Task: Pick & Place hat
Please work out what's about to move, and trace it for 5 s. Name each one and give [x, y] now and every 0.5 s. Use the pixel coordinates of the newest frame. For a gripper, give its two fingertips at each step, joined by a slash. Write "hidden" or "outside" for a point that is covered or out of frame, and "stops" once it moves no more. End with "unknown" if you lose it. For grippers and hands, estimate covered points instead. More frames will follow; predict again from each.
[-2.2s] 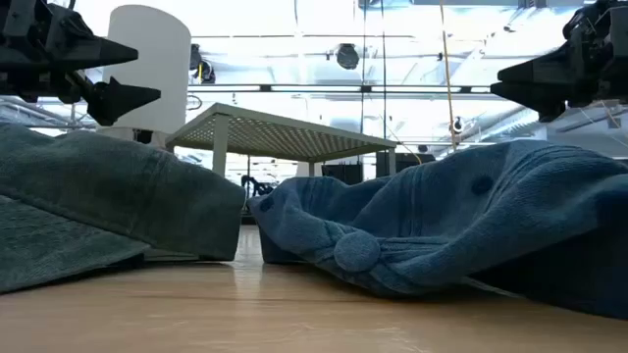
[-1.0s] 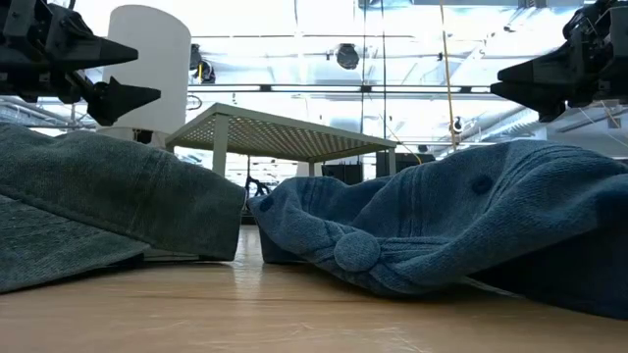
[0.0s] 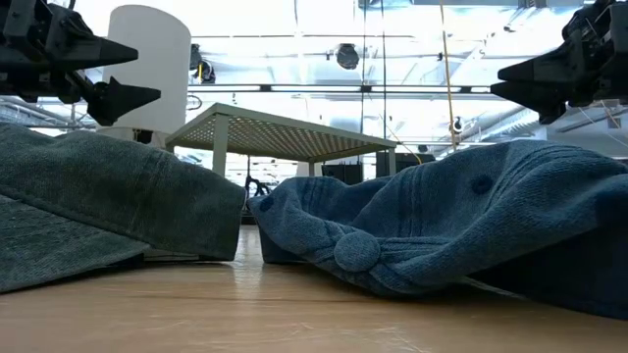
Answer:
robot's right gripper: [498, 98]/[491, 108] [489, 65]/[486, 75] [494, 35]/[498, 53] [528, 23]/[544, 41] [553, 25]/[572, 38] [573, 29]/[595, 38] [615, 18]/outside outside outside outside outside

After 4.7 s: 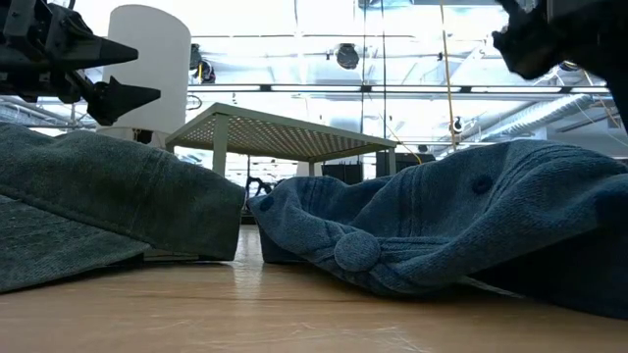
dark blue baseball cap: hidden hidden hidden [603, 162] [559, 83] [437, 15] [397, 12] [358, 10] [324, 5] [304, 2] hidden
robot's left gripper: [162, 91]/[137, 53] [162, 91]/[137, 53] [162, 91]/[137, 53] [162, 91]/[137, 53] [162, 91]/[137, 53] [162, 91]/[137, 53] [162, 91]/[137, 53] [162, 92]/[137, 51] [166, 54]/[142, 1] outside outside
robot's right gripper: outside outside outside outside [554, 9]/[554, 9] outside outside outside outside outside outside

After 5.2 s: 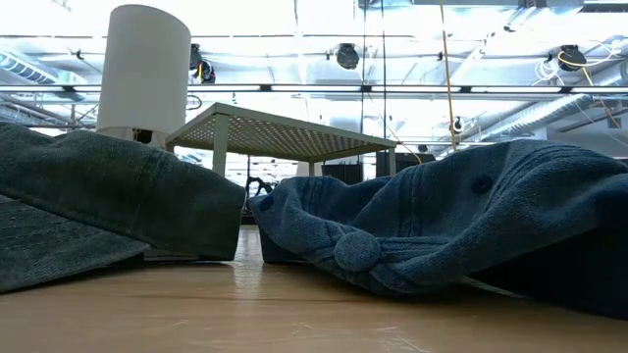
dark blue baseball cap: hidden hidden hidden hidden hidden hidden hidden [251, 15] [268, 32] [297, 57] [311, 82]
robot's left gripper: outside outside outside outside outside outside outside outside outside [317, 9]/[319, 7] [328, 38]/[329, 36]

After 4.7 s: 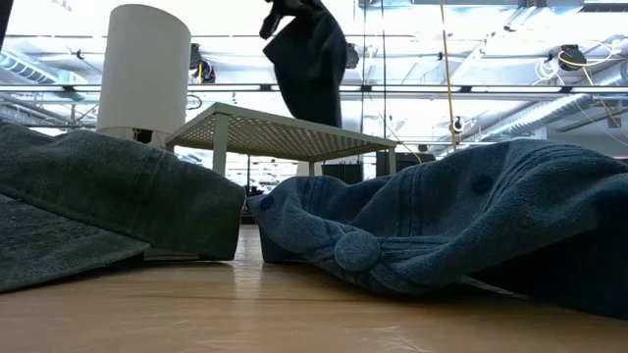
dark blue baseball cap: [309, 67] [312, 92] [311, 105] [314, 114] stops
robot's left gripper: [327, 13]/[328, 11] [320, 49]/[321, 48] [302, 68]/[303, 67] [294, 83]/[296, 82] [289, 100]/[291, 100] [283, 102]/[292, 97] [270, 98]/[295, 85] [263, 65]/[290, 37] [268, 8]/outside outside outside
robot's right gripper: outside outside outside outside outside outside outside outside outside outside [541, 27]/[498, 45]

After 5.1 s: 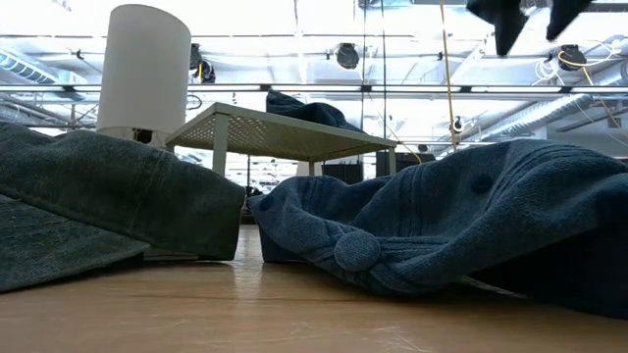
robot's right gripper: [546, 47]/[501, 63] [559, 163]/[511, 158] [540, 200]/[497, 186] [529, 210]/[509, 203] [529, 190]/[529, 190] [547, 37]/[546, 38] outside outside outside outside outside

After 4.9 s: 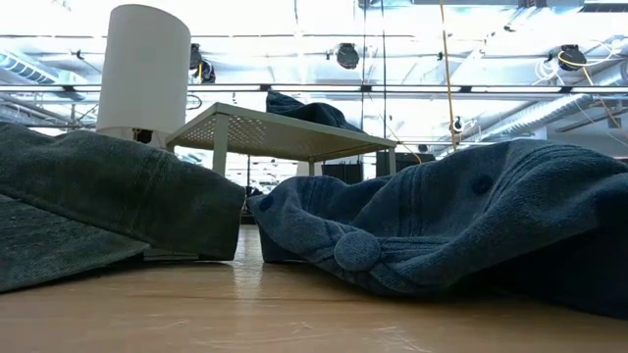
charcoal baseball cap: hidden hidden hidden hidden hidden [306, 2] [309, 14] [314, 39] [319, 80] [317, 94] [312, 99]
robot's left gripper: outside outside outside outside outside outside outside outside [325, 41]/[328, 37] [300, 68]/[304, 65] [281, 81]/[288, 77]

